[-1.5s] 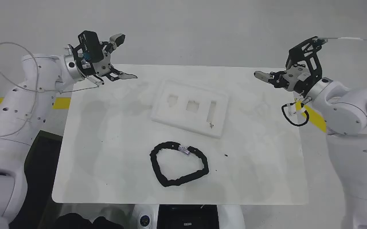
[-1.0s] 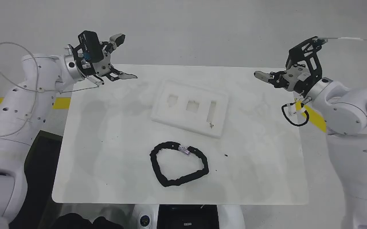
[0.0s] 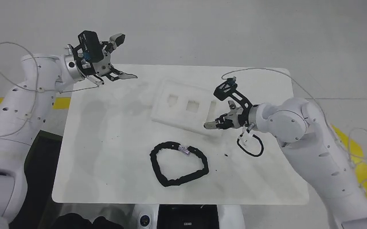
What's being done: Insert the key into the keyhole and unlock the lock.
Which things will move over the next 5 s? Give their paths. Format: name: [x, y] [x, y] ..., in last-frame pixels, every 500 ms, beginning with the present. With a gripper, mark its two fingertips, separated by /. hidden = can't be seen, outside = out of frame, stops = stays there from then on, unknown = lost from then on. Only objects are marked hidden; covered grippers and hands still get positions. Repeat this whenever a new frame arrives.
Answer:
small silver key: [211, 125] [211, 125] [211, 125] [213, 123] [215, 121] [217, 120] [217, 113] [218, 101] [233, 93] [239, 89] [239, 89]
robot's left gripper: [123, 34]/[137, 78] [123, 34]/[137, 78] [123, 34]/[137, 78] [123, 34]/[137, 78] [123, 34]/[137, 78] [123, 34]/[137, 78] [123, 34]/[137, 78] [123, 34]/[137, 78] [123, 34]/[137, 78] [123, 34]/[137, 78] [156, 65]/[156, 110]
robot's right gripper: [203, 127]/[226, 108] [195, 132]/[219, 113] [199, 131]/[210, 122] [206, 127]/[211, 123] [210, 124]/[211, 124] [216, 117]/[216, 117] [218, 110]/[218, 110] [222, 98]/[223, 98] [244, 88]/[244, 87] stops

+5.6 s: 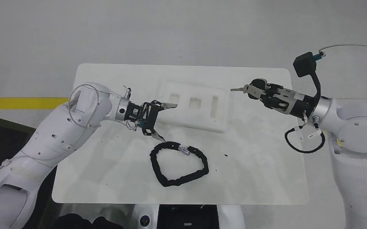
small silver key: [239, 89] [239, 89] [239, 89] [239, 89] [239, 89] [239, 89] [239, 89] [239, 89] [230, 98] [215, 113] [204, 122]
black chain lock: [179, 164] [179, 164] [179, 164] [179, 164] [179, 164] [179, 164] [179, 164] [180, 163] [180, 159] [181, 152] [181, 147]
robot's left gripper: [177, 103]/[164, 142] [183, 114]/[166, 150] [183, 114]/[166, 150] [186, 126]/[170, 160] [191, 134]/[173, 165] [190, 137]/[175, 164] [189, 141]/[181, 156] [187, 147]/[186, 148] [189, 141]/[189, 142] [184, 128]/[184, 129] [182, 124]/[183, 125]
robot's right gripper: [246, 88]/[246, 87] [246, 88]/[246, 87] [246, 88]/[246, 87] [246, 88]/[246, 87] [246, 88]/[246, 87] [246, 88]/[246, 87] [246, 88]/[246, 87] [246, 88]/[246, 87] [242, 91]/[242, 91] [217, 114]/[217, 113] [206, 120]/[206, 120]

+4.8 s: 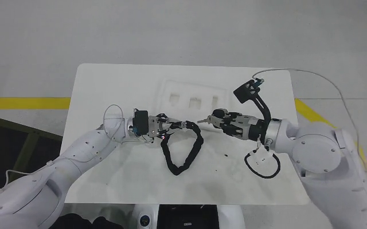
small silver key: [205, 121] [202, 123] [195, 126] [191, 126] [190, 125] [190, 125] [190, 124] [189, 124] [187, 125] stops
robot's right gripper: [209, 118]/[209, 118] [206, 121]/[206, 121] [197, 126]/[198, 126] [193, 125]/[194, 125] [193, 123]/[194, 123] [194, 123]/[194, 123] [193, 121]/[194, 121] [193, 121]/[193, 120] [189, 126]/[190, 126] [186, 127]/[186, 127] [179, 128]/[191, 123]

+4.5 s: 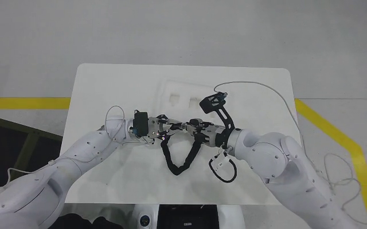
robot's right gripper: [186, 127]/[186, 127] [179, 128]/[191, 123] [182, 136]/[203, 124] [192, 128]/[192, 128] [189, 124]/[190, 124] [185, 125]/[186, 124] [185, 124]/[185, 124] [182, 126]/[182, 126] [173, 129]/[192, 119] [196, 122]/[196, 121] [194, 124]/[195, 124]

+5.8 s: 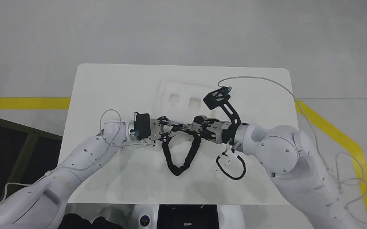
robot's right gripper: [191, 125]/[191, 125] [183, 129]/[200, 119] [187, 147]/[199, 117] [190, 150]/[200, 115] [201, 152]/[205, 106] [196, 145]/[201, 104] [194, 135]/[195, 115] [191, 132]/[191, 122] [185, 136]/[185, 131] [183, 131]/[183, 131] [184, 138]/[188, 120]

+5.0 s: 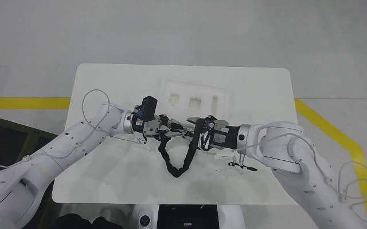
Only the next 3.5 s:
small silver key: [189, 129] [189, 129] [186, 127] [180, 116] [181, 117] stops
black chain lock: [177, 151] [178, 151] [177, 150] [175, 146] [174, 144] stops
robot's left gripper: [183, 129]/[183, 130] [183, 129]/[183, 130] [183, 129]/[183, 130] [168, 114]/[168, 115] [166, 102]/[169, 122] [154, 69]/[162, 109] [134, 46]/[147, 87] [130, 39]/[144, 82]
robot's right gripper: [184, 138]/[188, 120] [188, 134]/[190, 127] [186, 132]/[186, 132] [188, 143]/[202, 109] [192, 142]/[209, 105] [212, 106]/[235, 74] [238, 81]/[267, 48] [243, 77]/[274, 43]

